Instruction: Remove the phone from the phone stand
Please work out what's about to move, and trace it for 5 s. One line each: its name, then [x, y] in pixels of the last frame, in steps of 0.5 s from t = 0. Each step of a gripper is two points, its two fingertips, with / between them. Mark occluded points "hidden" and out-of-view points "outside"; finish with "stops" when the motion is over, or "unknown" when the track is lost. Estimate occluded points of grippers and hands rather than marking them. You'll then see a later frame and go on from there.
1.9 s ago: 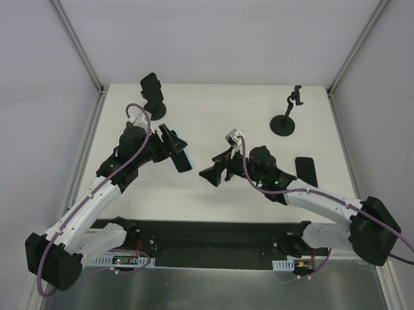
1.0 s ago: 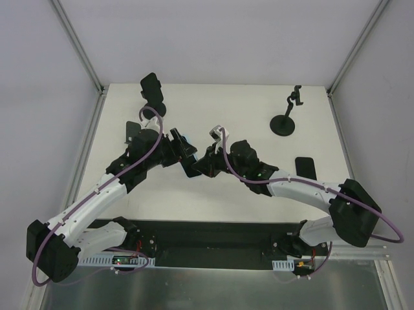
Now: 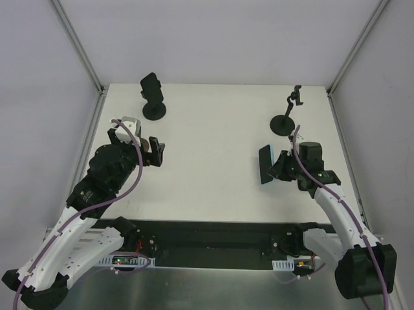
phone in light blue case: [267, 164] [272, 172] [273, 172] [276, 173] [277, 176] [277, 176] [277, 176] [280, 176] stops
robot's left gripper: [138, 137]/[164, 143] [133, 144]/[159, 151] [127, 146]/[154, 151] [126, 147]/[153, 152] [125, 147]/[152, 152] [125, 146]/[152, 152] [126, 147]/[152, 152] [126, 147]/[152, 152] [126, 147]/[152, 152] [127, 148]/[153, 152] [122, 152]/[145, 152]
robot's right gripper: [268, 171]/[270, 172] [275, 178]/[276, 178] [276, 177]/[278, 177] [278, 179]/[284, 181] [274, 177]/[293, 184] [269, 173]/[290, 174] [267, 177]/[287, 176] [273, 176]/[290, 176] [275, 175]/[292, 175] [266, 158]/[287, 157] [244, 162]/[262, 157]

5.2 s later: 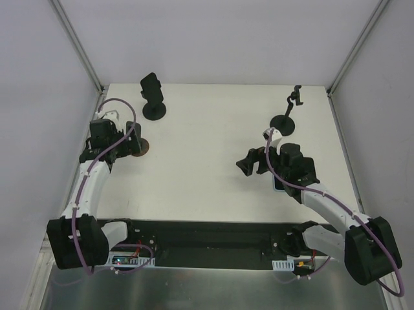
small stand with brown round base: [136, 139] [136, 139] [136, 139] [137, 139] [145, 140] [171, 143] [202, 152] [214, 157] [221, 156] [243, 137] [256, 122]
robot's left gripper: [118, 150]/[140, 145] [117, 142]/[136, 139] [123, 142]/[130, 136] [126, 144]/[128, 140] [131, 139]/[131, 139] [161, 139]/[161, 139] [195, 150]/[195, 150] [207, 155]/[207, 155] [208, 155]/[210, 152] [167, 140]/[178, 128] [124, 135]/[146, 129]
robot's right gripper: [237, 162]/[253, 155] [231, 165]/[246, 157] [231, 165]/[246, 157] [231, 166]/[246, 158] [231, 166]/[247, 158] [231, 164]/[246, 156] [219, 161]/[233, 154] [213, 156]/[223, 152] [219, 153]/[219, 153] [246, 131]/[246, 131] [260, 116]/[261, 116]

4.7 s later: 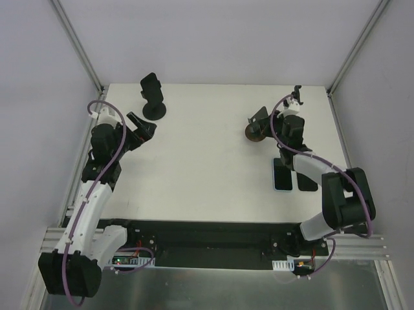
black clamp stand with round base: [153, 102] [153, 102] [153, 102] [153, 102] [153, 102] [153, 102] [156, 106] [179, 133] [204, 172] [211, 182] [210, 183]
black phone: [152, 89] [152, 89] [152, 89] [152, 89] [152, 89] [152, 89] [156, 92] [181, 120] [206, 163] [212, 176] [211, 177]
robot's left gripper: [139, 134]/[156, 124] [124, 138]/[146, 133] [123, 139]/[146, 133] [125, 141]/[148, 136] [127, 108]/[149, 102] [137, 88]/[152, 87] [152, 83]/[153, 83] [179, 111]/[180, 111] [207, 155]/[208, 156] [212, 163]/[214, 171] [192, 148]/[204, 168]
robot's right gripper: [259, 120]/[259, 120] [259, 114]/[259, 114] [254, 112]/[261, 115] [256, 116]/[271, 121] [246, 152]/[264, 150] [242, 162]/[259, 159] [241, 163]/[258, 160] [241, 164]/[258, 158] [242, 168]/[259, 159] [236, 175]/[248, 159] [221, 172]/[228, 151]

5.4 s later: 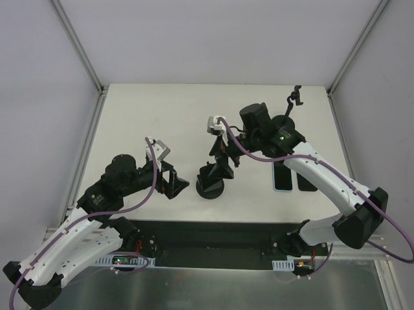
black clamp stand with round base: [210, 183] [212, 184] [215, 182] [215, 182] [215, 182] [215, 183] [215, 183] [214, 183] [213, 185] [213, 187] [219, 187]
robot's left gripper: [175, 167]/[190, 182] [172, 171]/[188, 185] [177, 169]/[192, 183] [194, 161]/[202, 178] [200, 166]/[203, 178] [203, 171]/[204, 176] [203, 171]/[204, 175] [201, 172]/[202, 176] [201, 174]/[202, 178] [202, 176]/[202, 180] [190, 158]/[196, 172]
robot's right gripper: [209, 176]/[210, 155] [208, 171]/[209, 168] [211, 168]/[212, 165] [212, 168]/[213, 165] [211, 169]/[212, 167] [210, 171]/[211, 168] [206, 179]/[209, 168] [206, 174]/[207, 171] [208, 176]/[209, 173] [212, 178]/[212, 176] [213, 176]/[214, 174]

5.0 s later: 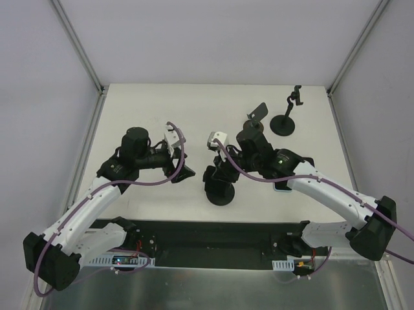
black clamp stand with round base: [219, 187] [219, 179] [220, 179] [221, 179] [221, 179] hidden [214, 179] stops
black phone: [217, 180] [211, 169] [212, 168] [213, 168] hidden hidden hidden [208, 163] stops
robot's left gripper: [188, 156]/[196, 172] [176, 146]/[192, 163] [181, 151]/[199, 163] [204, 145]/[229, 155] [205, 148]/[230, 157] [208, 157]/[221, 161] [205, 152]/[207, 153] [208, 155]/[210, 156] [208, 154]/[212, 157] [204, 151]/[213, 156] [210, 153]/[211, 153]
robot's right gripper: [213, 176]/[214, 174] [209, 161]/[212, 159] [208, 156]/[228, 145] [250, 151]/[274, 147] [250, 156]/[272, 154] [244, 157]/[264, 153] [232, 164]/[248, 154] [211, 175]/[223, 160] [205, 171]/[208, 165] stops

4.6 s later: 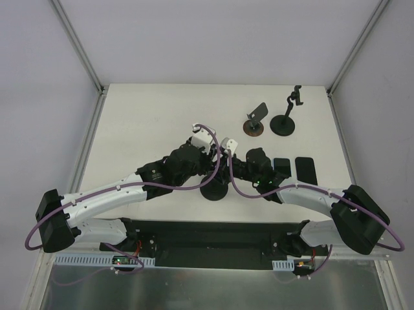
black clamp stand with round base: [214, 180] [216, 180] [216, 181] [217, 182] [215, 181] [213, 181] [212, 182] [211, 181] [207, 178] stops
black phone: [208, 161] [209, 161] [208, 161] [206, 162] [202, 158] [200, 156] [200, 158] [200, 159] [197, 157] stops
robot's left gripper: [205, 152]/[213, 156] [210, 153]/[212, 154] [211, 156]/[213, 157] [204, 157]/[206, 158] [200, 149]/[202, 150] [199, 144]/[200, 145] [195, 149]/[197, 150] [196, 150]/[197, 151] [197, 149]/[198, 150] [198, 150]/[200, 151] [191, 147]/[201, 151]
robot's right gripper: [206, 171]/[209, 166] [207, 169]/[210, 164] [210, 169]/[214, 164] [208, 171]/[211, 166] [202, 169]/[205, 164] [201, 168]/[204, 163] [200, 173]/[202, 167] [204, 180]/[214, 161] [203, 178]/[212, 161] [194, 175]/[200, 164] [196, 172]/[198, 167]

